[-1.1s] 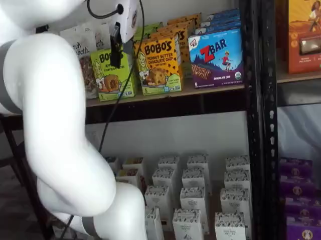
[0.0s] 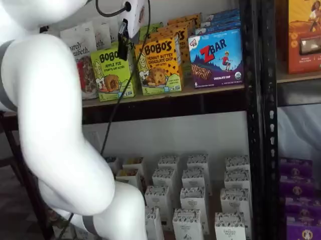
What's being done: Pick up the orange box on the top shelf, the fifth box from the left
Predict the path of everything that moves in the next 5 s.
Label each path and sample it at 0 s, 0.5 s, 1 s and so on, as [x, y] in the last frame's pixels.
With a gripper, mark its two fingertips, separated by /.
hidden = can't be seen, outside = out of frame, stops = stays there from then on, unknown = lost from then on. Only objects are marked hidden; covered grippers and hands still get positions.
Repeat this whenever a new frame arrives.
gripper: [124, 57]/[135, 42] [132, 46]/[142, 30] [141, 45]/[151, 27] [149, 52]/[157, 34] [150, 57]/[158, 40] [152, 62]/[160, 46] [152, 64]/[159, 49] [151, 63]/[158, 49] [154, 59]/[160, 47] stops

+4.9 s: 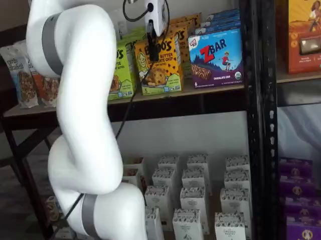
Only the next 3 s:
gripper: [155, 59]/[162, 48] [155, 60]/[162, 48] [156, 59]/[161, 51] [155, 60]/[160, 51] [155, 60]/[160, 51] [155, 60]/[159, 52] [156, 59]/[159, 54]

